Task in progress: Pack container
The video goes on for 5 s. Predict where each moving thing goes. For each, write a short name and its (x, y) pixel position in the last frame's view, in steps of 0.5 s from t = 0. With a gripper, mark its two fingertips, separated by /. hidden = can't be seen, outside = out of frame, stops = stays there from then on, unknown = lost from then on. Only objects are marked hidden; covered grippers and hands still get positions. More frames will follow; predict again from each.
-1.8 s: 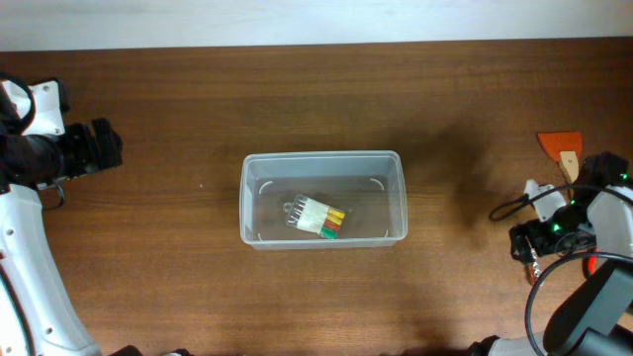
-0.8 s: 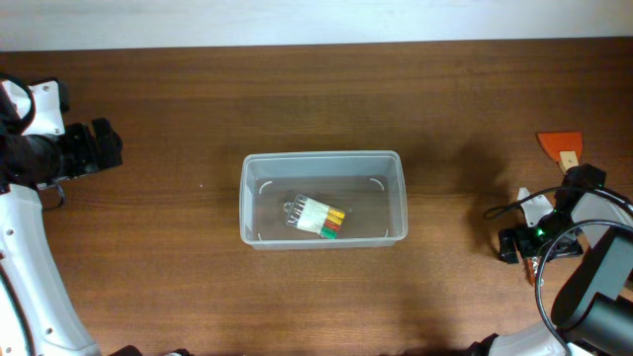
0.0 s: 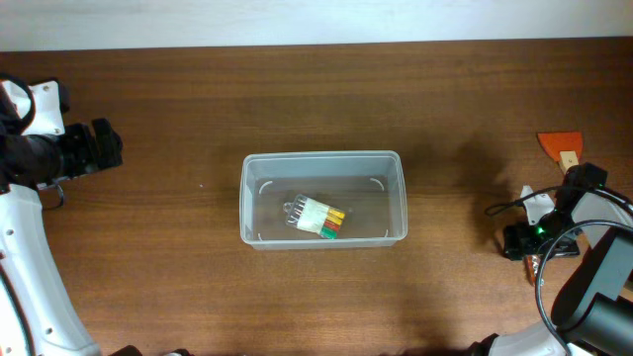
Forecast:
orange socket rail: (529, 255) (532, 257) (538, 256) (529, 222) (514, 174) hidden hidden (357, 195) (355, 201) stops
robot's right gripper: (507, 255)/(543, 253) (523, 257)/(540, 257) (533, 259)/(538, 259) (536, 229)/(539, 229) (460, 133)/(462, 132) (361, 151)/(363, 148) (353, 174)/(354, 172) (357, 197)/(357, 194) (358, 210)/(359, 205) (356, 209)/(357, 200) (348, 197)/(359, 161)

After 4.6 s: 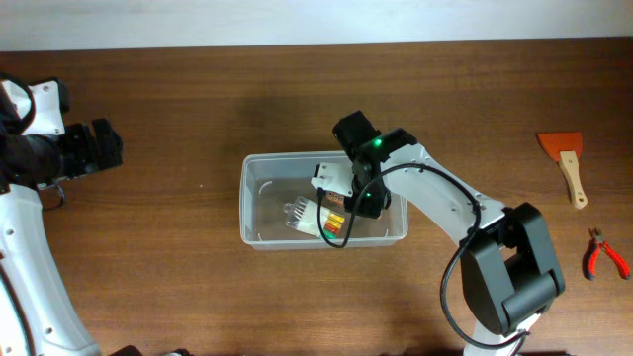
robot's right gripper: (355, 209)/(357, 199) (347, 181)/(364, 137) (481, 143)/(534, 125) (582, 129)/outside (578, 150)/(631, 148) (557, 176)/(602, 176) (562, 175)/(607, 172) (561, 176)/(605, 173) (554, 181)/(597, 180) (550, 182)/(593, 182) (552, 181)/(591, 181)

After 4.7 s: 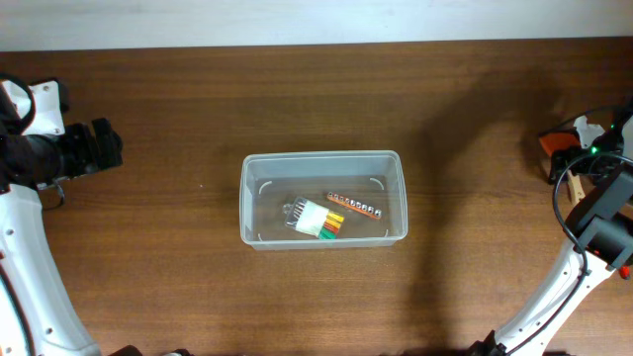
orange scraper with wooden handle: (566, 165) (565, 165) (565, 165) (562, 163) (538, 109) (463, 80) (356, 85) (315, 126) (319, 178) (318, 194) (318, 201)
robot's right gripper: (551, 181)/(593, 181) (555, 180)/(587, 181) (563, 178)/(577, 178) (564, 177)/(571, 177) (549, 112)/(555, 110) (471, 85)/(476, 80) (365, 102)/(368, 95) (327, 138)/(329, 131) (335, 185)/(336, 179) (333, 197)/(334, 192) (332, 202)/(333, 195)

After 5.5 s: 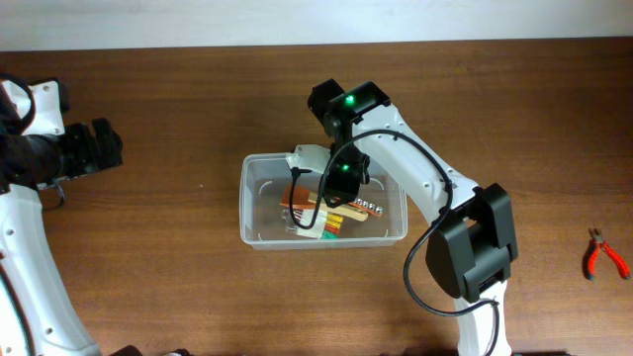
robot's right gripper: (331, 207)/(334, 192) (316, 172)/(337, 131) (418, 95)/(471, 85) (523, 92)/(581, 99) (566, 168)/(620, 193) (614, 233)/outside (630, 222)/outside (589, 227)/outside (581, 230)/(631, 255) (581, 230)/(631, 253) (577, 234)/(626, 257)

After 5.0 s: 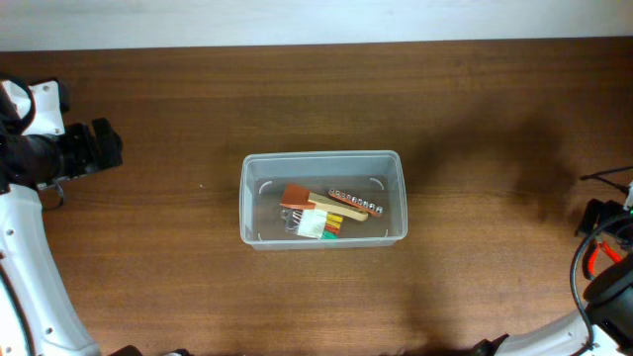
robot's right gripper: (577, 234)/(626, 257) (573, 237)/(621, 257) (566, 242)/(614, 262) (562, 243)/(609, 262) (558, 244)/(604, 263) (559, 243)/(604, 262) (559, 242)/(605, 261) (553, 248)/(597, 267) (556, 243)/(598, 263) (565, 247)/(588, 259) (568, 247)/(585, 257)

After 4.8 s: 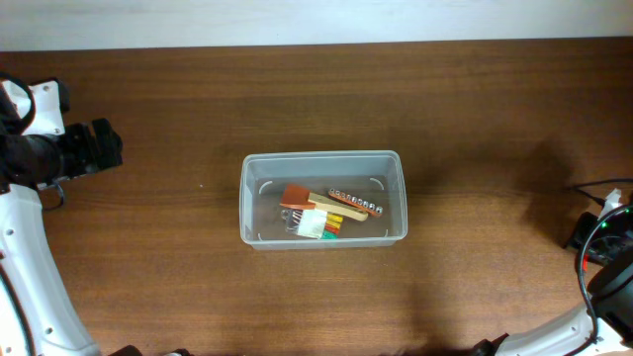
red-handled pliers: (597, 252) (595, 251) (593, 250) (591, 250) (590, 250) (597, 248) (612, 238) hidden hidden hidden hidden
robot's right gripper: (567, 247)/(586, 257) (569, 247)/(584, 257) (572, 249)/(583, 257) (575, 250)/(582, 255) (577, 251)/(581, 254) (582, 253)/(586, 256) (595, 231)/(599, 234) (523, 160)/(528, 160) (429, 150)/(433, 148) (366, 175)/(369, 171) (345, 184)/(348, 180)

